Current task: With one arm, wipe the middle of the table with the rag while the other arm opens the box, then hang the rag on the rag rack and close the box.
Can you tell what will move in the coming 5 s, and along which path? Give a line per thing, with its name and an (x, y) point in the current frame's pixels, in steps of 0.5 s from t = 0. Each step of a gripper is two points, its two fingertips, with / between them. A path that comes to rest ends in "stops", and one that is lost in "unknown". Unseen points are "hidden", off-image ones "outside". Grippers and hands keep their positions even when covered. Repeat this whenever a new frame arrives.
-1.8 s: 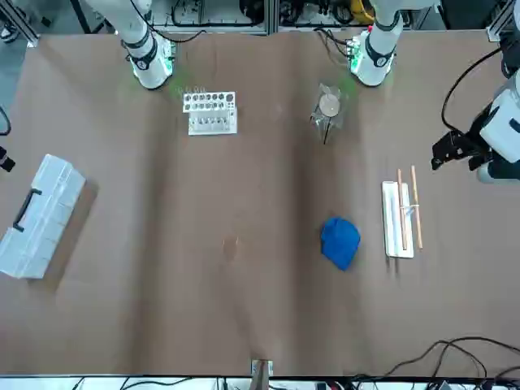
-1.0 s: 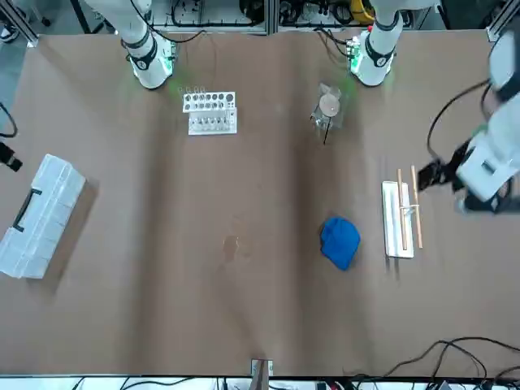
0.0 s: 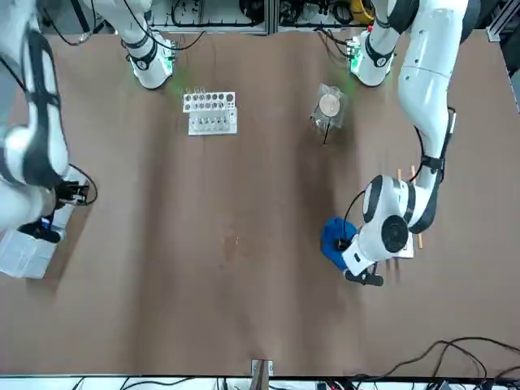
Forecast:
blue rag: (340, 242) (340, 239) (331, 235) (306, 236) (270, 246) (240, 246) (227, 242) (229, 242) (231, 242) (235, 246) (237, 249)
left gripper: (84, 191)/(77, 202) (71, 219)/(62, 225) (58, 223)/(52, 232) (57, 221)/(50, 232) (55, 219)/(47, 229) (44, 214)/(37, 225) (20, 206)/(13, 218) (5, 203)/(0, 213) (11, 198)/(4, 208) (26, 200)/(21, 207) (39, 210)/(34, 217)
right gripper: (335, 243)/(350, 248) (331, 233)/(340, 237) (322, 228)/(327, 232) (298, 227)/(304, 232) (263, 237)/(268, 241) (234, 236)/(238, 241) (220, 232)/(225, 236) (223, 233)/(228, 237) (225, 233)/(230, 237) (230, 237)/(235, 241) (233, 241)/(238, 245)

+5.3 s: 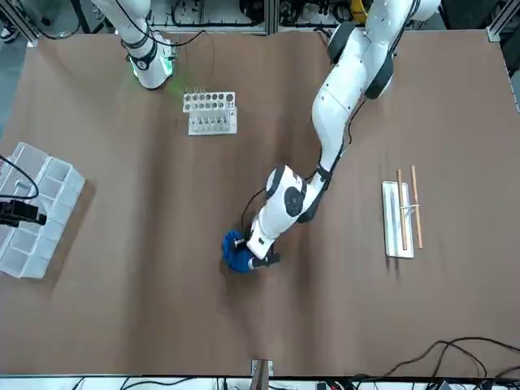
blue rag: (239, 251) (233, 243) (236, 243) (252, 239) (300, 228) (351, 222) (370, 222) (390, 222) (405, 222) (417, 223) (415, 223)
left gripper: (46, 218)/(41, 224) (34, 202)/(29, 208) (53, 184)/(14, 187) (59, 172)/(22, 172) (57, 165)/(21, 164) stops
right gripper: (235, 243)/(240, 247) (227, 234)/(232, 238) (230, 235)/(235, 239) (245, 230)/(250, 234) (293, 219)/(298, 223) (344, 213)/(348, 217) (364, 214)/(368, 219) (385, 216)/(388, 220) (402, 216)/(405, 220) (416, 215)/(418, 219) (409, 216)/(418, 223)

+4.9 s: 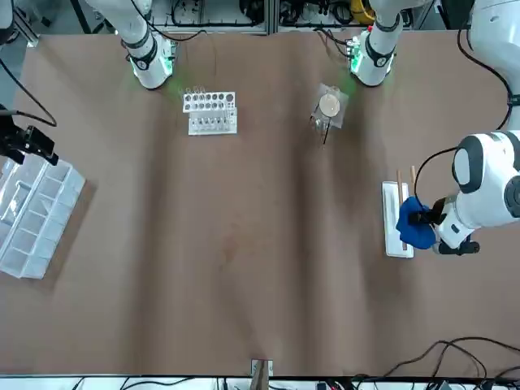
left gripper: (56, 164)/(22, 163) (56, 164)/(22, 163) (37, 156)/(14, 154) outside outside outside outside outside outside (16, 209)/(12, 215) (24, 220)/(19, 227)
right gripper: (409, 216)/(416, 223) (412, 218)/(427, 223) (439, 211)/(471, 211) (460, 154)/(500, 156) (460, 150)/(500, 151) (456, 154)/(495, 154) (454, 156)/(493, 156) stops

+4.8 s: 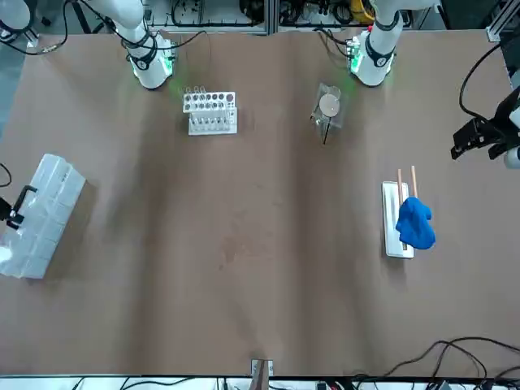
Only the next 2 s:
left gripper: (23, 218)/(18, 225) (25, 223)/(21, 230) (29, 222)/(20, 228) (35, 212)/(15, 217) (40, 203)/(9, 207)

